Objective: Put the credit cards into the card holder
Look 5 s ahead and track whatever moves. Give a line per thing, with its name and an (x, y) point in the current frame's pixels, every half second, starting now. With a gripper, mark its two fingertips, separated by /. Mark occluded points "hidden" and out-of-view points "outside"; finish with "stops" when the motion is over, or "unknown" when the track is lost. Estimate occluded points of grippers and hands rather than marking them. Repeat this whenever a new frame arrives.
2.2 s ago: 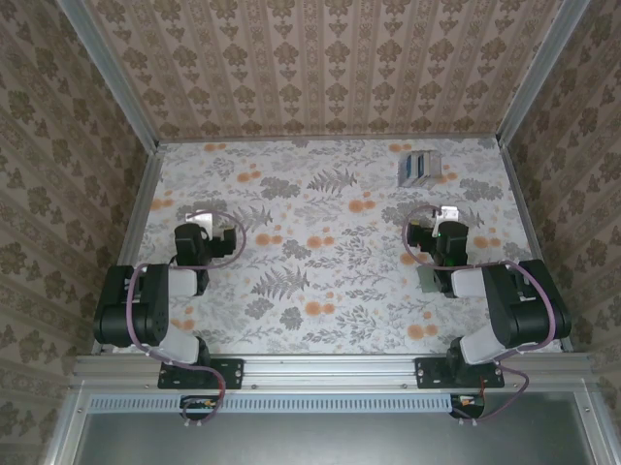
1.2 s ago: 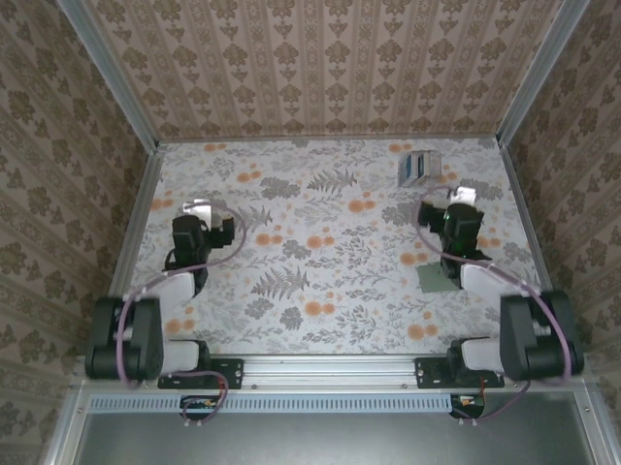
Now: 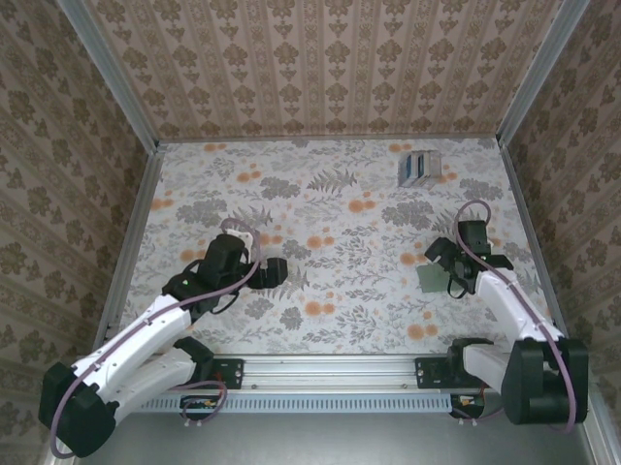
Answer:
green card holder: (437, 277) (412, 274) (396, 273) (387, 271) (376, 266) (368, 262) (359, 260) (358, 261) (362, 263) (367, 267) (367, 267)
robot's left gripper: (252, 264)/(283, 266) (253, 269)/(284, 269) (262, 274)/(291, 274) (264, 276)/(294, 274) (276, 274)/(304, 271) (311, 274)/(332, 273) (320, 266)/(339, 264) (333, 261)/(348, 260) (351, 267)/(352, 267) (354, 270)/(354, 270) (355, 271)/(355, 271)
robot's right gripper: (436, 253)/(463, 276) (380, 263)/(403, 276) (387, 250)/(414, 262) (358, 276)/(379, 285) (363, 256)/(389, 261) (363, 273)/(380, 275) (353, 273)/(366, 276) (375, 259)/(389, 265) (373, 263)/(386, 269) (368, 266)/(385, 271) (368, 264)/(376, 265)

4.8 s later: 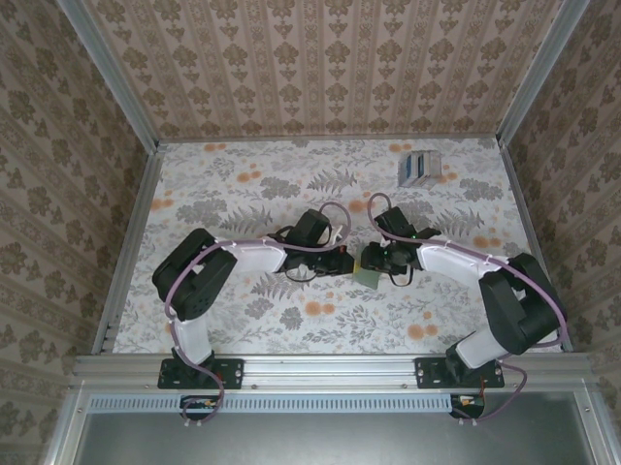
green card holder: (368, 267) (366, 267) (356, 272) (353, 271) (349, 270) (346, 270) (347, 268) (348, 269) (342, 271) stops
robot's left gripper: (355, 271)/(355, 271) (353, 271)/(353, 271) (338, 273)/(359, 271) (327, 273)/(349, 271) (330, 275)/(351, 273) (339, 274)/(351, 273) (338, 270)/(340, 270) (321, 268)/(321, 268) (316, 276)/(316, 276) stops
robot's right gripper: (365, 263)/(378, 266) (378, 267)/(379, 267) (368, 266)/(369, 266) (360, 258)/(361, 258) (358, 254)/(358, 255) (358, 254)/(358, 255) (372, 262)/(372, 262) (390, 269)/(393, 269) (366, 271)/(379, 275) (359, 269)/(371, 273) (356, 267)/(373, 273)

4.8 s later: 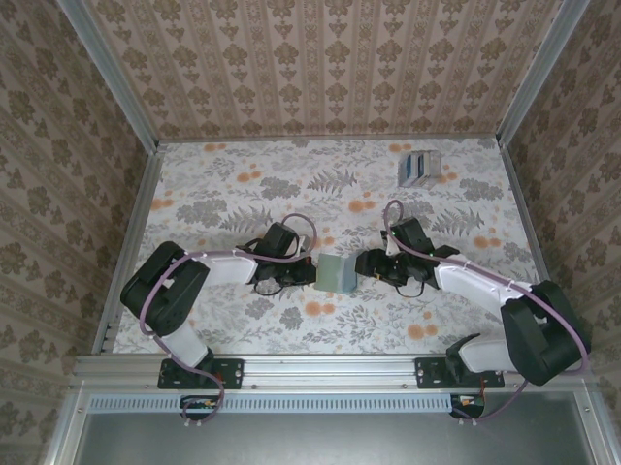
robot's left gripper: (315, 278)/(315, 278) (315, 279)/(315, 279) (315, 278)/(315, 278) (315, 278)/(315, 278) (315, 278)/(315, 278) (316, 278)/(316, 278) (316, 277)/(316, 277) (317, 277)/(317, 277) (315, 276)/(324, 273) (310, 273)/(324, 269) (311, 273)/(314, 272)
robot's right gripper: (356, 269)/(373, 275) (358, 271)/(372, 276) (363, 275)/(369, 277) (364, 277)/(370, 279) (364, 277)/(370, 279) (359, 277)/(369, 281) (356, 279)/(370, 284) (349, 276)/(367, 283) (340, 274)/(363, 281) (337, 275)/(363, 281) (354, 272)/(383, 275)

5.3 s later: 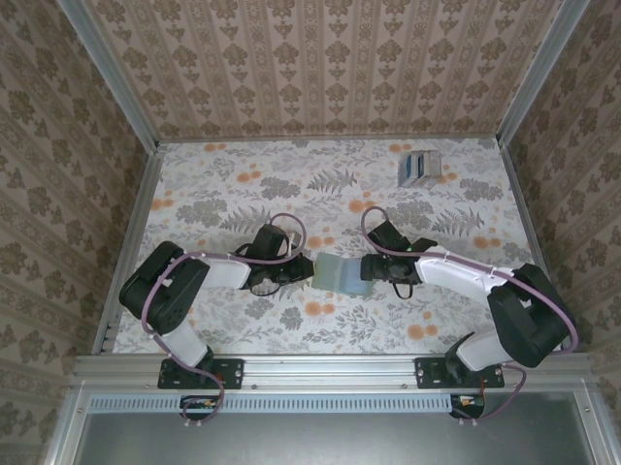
robot's left gripper: (311, 273)/(314, 272) (311, 273)/(315, 272) (301, 265)/(316, 262) (286, 267)/(304, 265) (285, 273)/(305, 271) (285, 278)/(305, 277) (284, 278)/(304, 276) (283, 278)/(304, 276) (282, 268)/(306, 266) (292, 268)/(318, 267) (286, 272)/(313, 272)
robot's right gripper: (369, 271)/(400, 273) (385, 274)/(395, 275) (375, 278)/(377, 278) (366, 265)/(382, 263) (395, 214)/(420, 218) (415, 170)/(436, 175) (411, 159)/(430, 162) (411, 160)/(431, 162) (411, 162)/(432, 164) (411, 165)/(428, 168) (407, 168)/(422, 171)

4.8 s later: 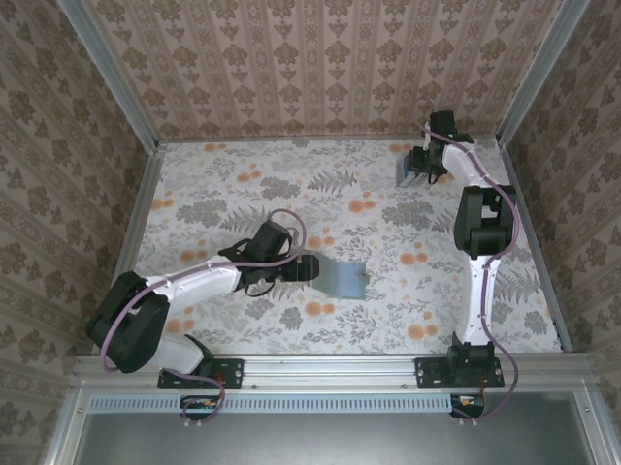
clear box of cards: (416, 169) (402, 190) (389, 211) (380, 224) stops
black credit card: hidden hidden hidden hidden hidden hidden hidden (392, 214) (397, 222) (366, 262) (355, 270)
robot's left gripper: (289, 270)/(315, 269) (284, 273)/(310, 272) (278, 273)/(305, 273) (278, 274)/(305, 274) (277, 276)/(304, 276) (276, 277)/(303, 277) (276, 279)/(302, 279) (276, 280)/(302, 279) (278, 279)/(304, 278) (293, 275)/(312, 274) (299, 272)/(316, 271)
robot's right gripper: (411, 166)/(426, 169) (399, 182)/(413, 184) (380, 211)/(396, 213) (378, 220)/(394, 221) (380, 215)/(397, 216) (379, 218)/(393, 219) (383, 215)/(392, 216) (390, 216)/(391, 216) (401, 220)/(402, 220) (374, 260)/(374, 260) (357, 273)/(357, 274)

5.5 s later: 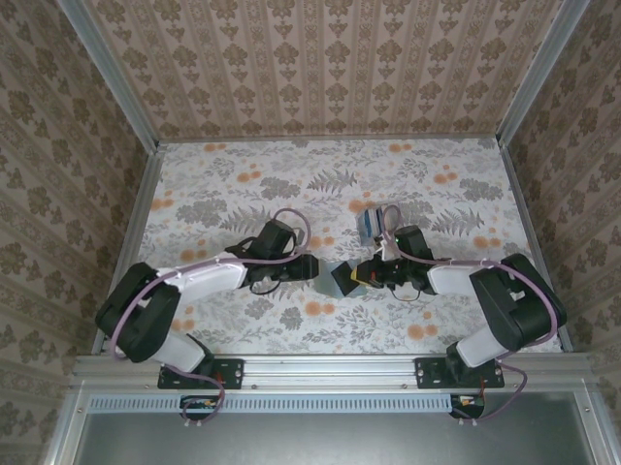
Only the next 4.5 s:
black credit card: (344, 278) (340, 280) (335, 281) (328, 280) (330, 279) (331, 277) (323, 277) (323, 277) (325, 276) (327, 274)
robot's left gripper: (302, 271)/(316, 270) (300, 280)/(304, 279) (301, 279)/(303, 279) (303, 277)/(304, 277) (304, 276)/(305, 276) (306, 275)/(306, 275) (307, 274)/(307, 274) (308, 274)/(308, 274) stops
robot's right gripper: (352, 277)/(352, 277) (346, 279)/(347, 279) (344, 281)/(344, 281) (336, 279)/(337, 279) (339, 278)/(340, 279) (340, 276)/(340, 276) (328, 280)/(329, 281) (323, 278)/(335, 283) (344, 286)/(360, 289) (349, 288)/(368, 289)

